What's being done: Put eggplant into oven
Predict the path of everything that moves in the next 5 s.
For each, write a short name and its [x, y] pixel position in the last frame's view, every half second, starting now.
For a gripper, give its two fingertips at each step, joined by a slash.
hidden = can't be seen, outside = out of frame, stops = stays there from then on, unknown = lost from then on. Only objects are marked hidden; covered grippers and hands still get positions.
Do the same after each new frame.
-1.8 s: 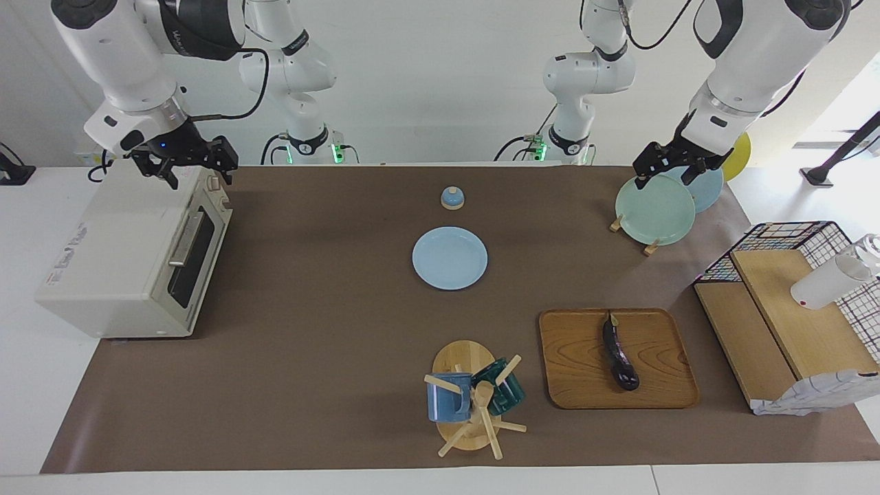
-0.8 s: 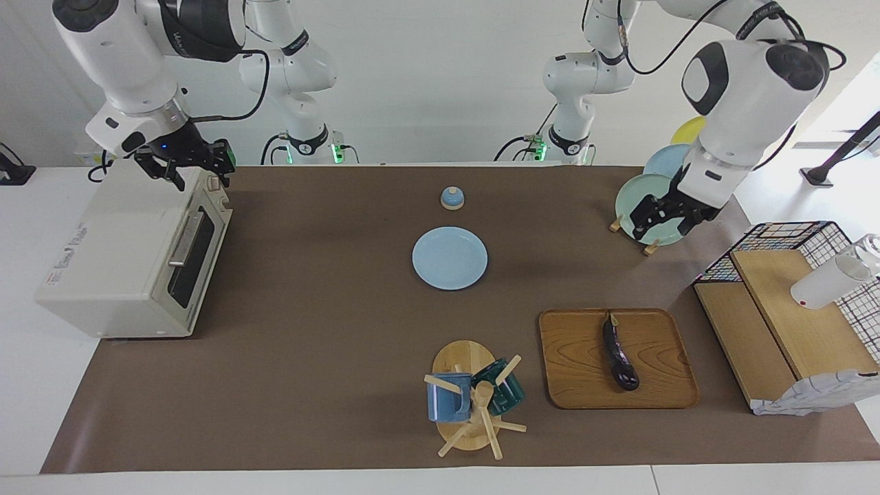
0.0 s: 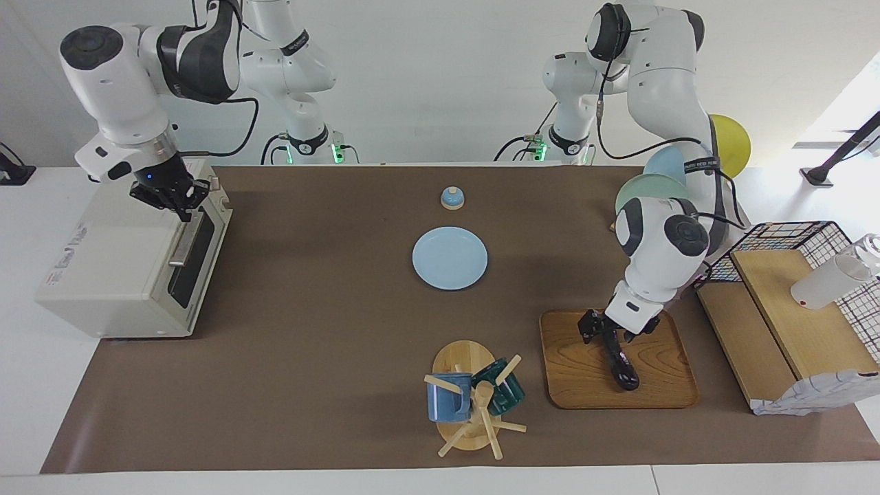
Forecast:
dark purple eggplant: [620, 355] [620, 355] [620, 355] [619, 352] [554, 297] [490, 254] [455, 252] stops
oven door with glass window: [197, 256] [197, 256] [199, 256] [219, 267] [231, 274] [239, 278] stops
robot's left gripper: [590, 342]/[628, 340] [594, 348]/[633, 347] [600, 350]/[624, 349] [605, 346]/[618, 346] [567, 277]/[580, 276] [467, 244]/[480, 244] [444, 247]/[455, 248] [445, 249]/[456, 250] [455, 254]/[491, 253] [569, 266]/[608, 262] [617, 243]/[660, 240]
robot's right gripper: [186, 218]/[186, 218] [186, 238]/[186, 238] [200, 243]/[200, 243] [254, 265]/[254, 265] [277, 283]/[277, 283] [284, 286]/[284, 286] [296, 284]/[301, 283] [296, 279]/[327, 275] [302, 278]/[340, 272] [396, 252]/[437, 246] [476, 258]/[509, 255]

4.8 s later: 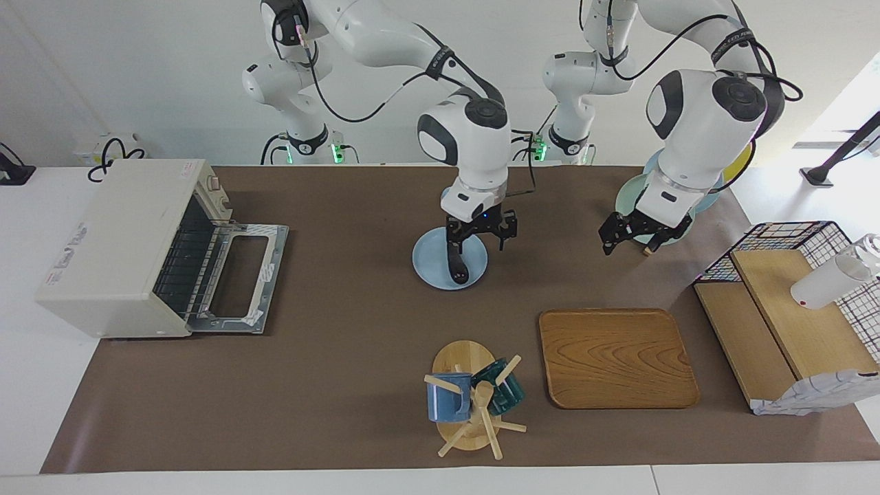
dark purple eggplant: [458, 257] [458, 257] [458, 257] [456, 257] [431, 257] [330, 258] [240, 264] [173, 274] [182, 268] [194, 265] [190, 265]
light blue plate: [450, 257] [450, 257] [450, 257] [448, 257] [427, 259] [331, 257] [249, 258] [193, 263] stops
robot's left gripper: [609, 253]/[651, 249] [618, 223]/[661, 221] [617, 211]/[659, 210] [614, 210]/[658, 208] [615, 209]/[658, 208] [616, 208]/[659, 206] [615, 203]/[659, 202] [614, 196]/[658, 196] stops
robot's right gripper: [460, 252]/[498, 249] [478, 266]/[497, 264] [477, 263]/[491, 262] [480, 262]/[489, 261] [469, 255]/[470, 255] [375, 256]/[376, 256] [280, 240]/[281, 240] [231, 248]/[232, 247] [233, 249]/[234, 248] [227, 251]/[242, 248] [278, 258]/[279, 258]

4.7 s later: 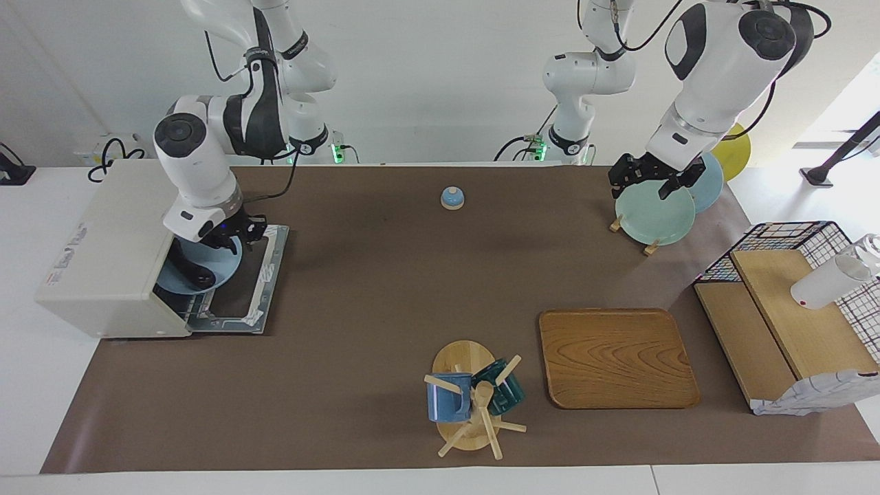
dark purple eggplant: [190, 265] [190, 265] [190, 265] [190, 265] [186, 265] [170, 266] hidden hidden hidden hidden hidden
light blue plate: [198, 258] [198, 258] [198, 258] [198, 258] [195, 257] [180, 255] [162, 254] stops
oven door with glass window: [239, 278] [239, 278] [239, 278] [239, 278] [236, 276] [216, 264] [199, 257] stops
robot's right gripper: [235, 252]/[249, 249] [297, 271]/[298, 271] [292, 279]/[292, 279] [286, 277]/[287, 277] [280, 276]/[281, 276] [247, 257]/[248, 257] [186, 237]/[187, 237] [194, 212]/[205, 210] [182, 201]/[226, 196] stops

